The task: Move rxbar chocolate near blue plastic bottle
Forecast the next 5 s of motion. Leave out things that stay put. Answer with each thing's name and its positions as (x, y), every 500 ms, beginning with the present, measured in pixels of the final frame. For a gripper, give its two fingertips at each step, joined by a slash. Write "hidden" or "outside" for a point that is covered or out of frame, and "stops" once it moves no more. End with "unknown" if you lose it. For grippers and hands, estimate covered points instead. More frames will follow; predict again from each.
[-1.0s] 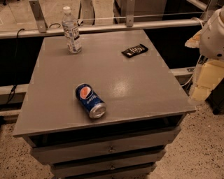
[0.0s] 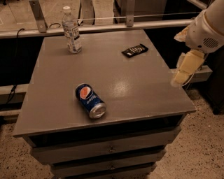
black rxbar chocolate bar: (135, 51) (135, 51) (135, 51) (135, 51) (135, 51) (135, 51) (135, 50) (134, 49) (134, 47) (132, 41) (127, 38)
robot gripper: (175, 84)/(175, 37) (161, 70)/(168, 34) (148, 62)/(161, 34) (136, 58)/(154, 36) (127, 56)/(147, 38) (126, 56)/(144, 41) (127, 56)/(141, 44) (129, 52)/(139, 44) (131, 49)/(137, 43) (129, 44)/(135, 36) (125, 42)/(131, 34)

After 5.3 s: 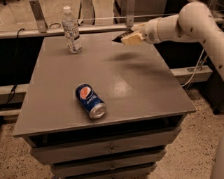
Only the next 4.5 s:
black rxbar chocolate bar: (124, 37) (106, 39) (93, 43) (85, 47) (81, 50) (79, 53) (79, 55) stops
robot gripper: (123, 41)/(129, 32) (104, 43)/(110, 34) (92, 46)/(97, 38) (84, 50)/(89, 42) (81, 53)/(86, 44) (78, 56)/(86, 45) (79, 59)/(91, 41) (83, 59)/(99, 37) (101, 52)/(120, 30) (114, 47)/(135, 26)

